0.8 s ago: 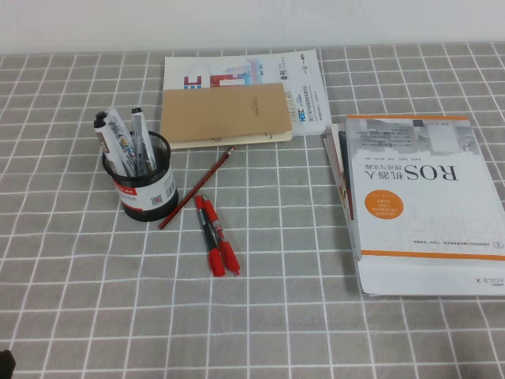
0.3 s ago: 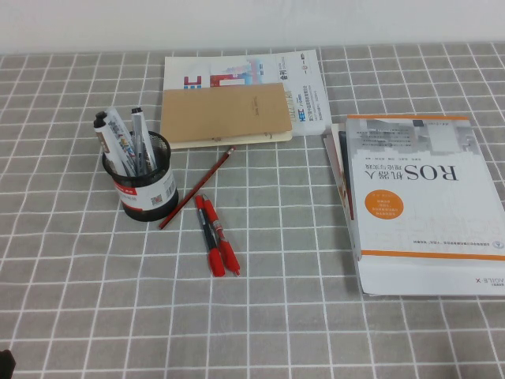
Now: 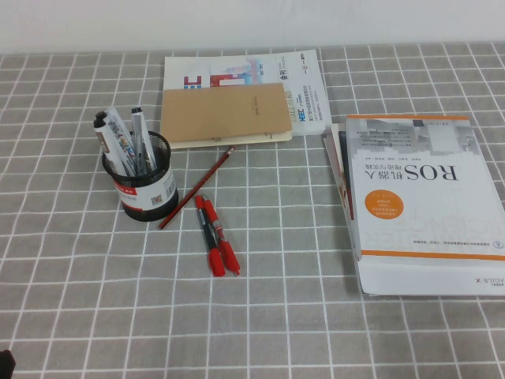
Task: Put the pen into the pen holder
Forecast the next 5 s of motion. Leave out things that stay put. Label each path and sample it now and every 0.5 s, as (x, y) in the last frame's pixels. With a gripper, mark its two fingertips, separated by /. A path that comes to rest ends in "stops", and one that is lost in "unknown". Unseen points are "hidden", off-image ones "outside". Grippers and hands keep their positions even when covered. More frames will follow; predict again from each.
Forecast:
red gel pen: (222, 236) (222, 236) (222, 236) (222, 236) (222, 236) (222, 236) (222, 236) (221, 236) (222, 236) (222, 208) (174, 86)
black pen with red cap: (210, 236) (210, 236) (210, 236) (210, 236) (210, 236) (210, 236) (210, 236) (208, 237) (202, 240) (200, 246) (200, 246)
robot's right gripper: outside outside outside (416, 186)/(416, 186) (333, 185)/(333, 185) (255, 229)/(256, 229) (226, 233)/(241, 223) (221, 240)/(235, 230) (224, 243)/(229, 240) (226, 229)/(232, 228) (166, 98)/(172, 96)

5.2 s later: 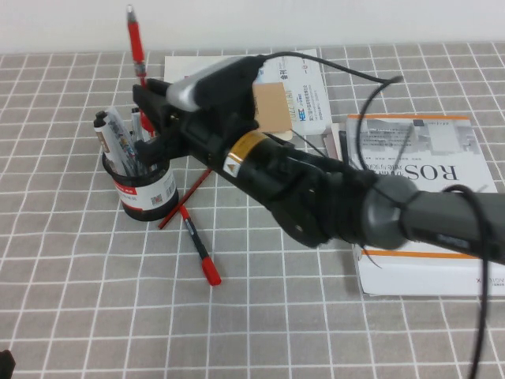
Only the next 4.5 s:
red gel pen: (140, 73) (137, 101) hidden (159, 156) stops
robot's right gripper: (142, 90)/(147, 88) (137, 115)/(145, 112) (135, 126)/(147, 120) (165, 130)/(165, 130) (285, 184)/(285, 184) (460, 197)/(460, 197) outside outside outside outside

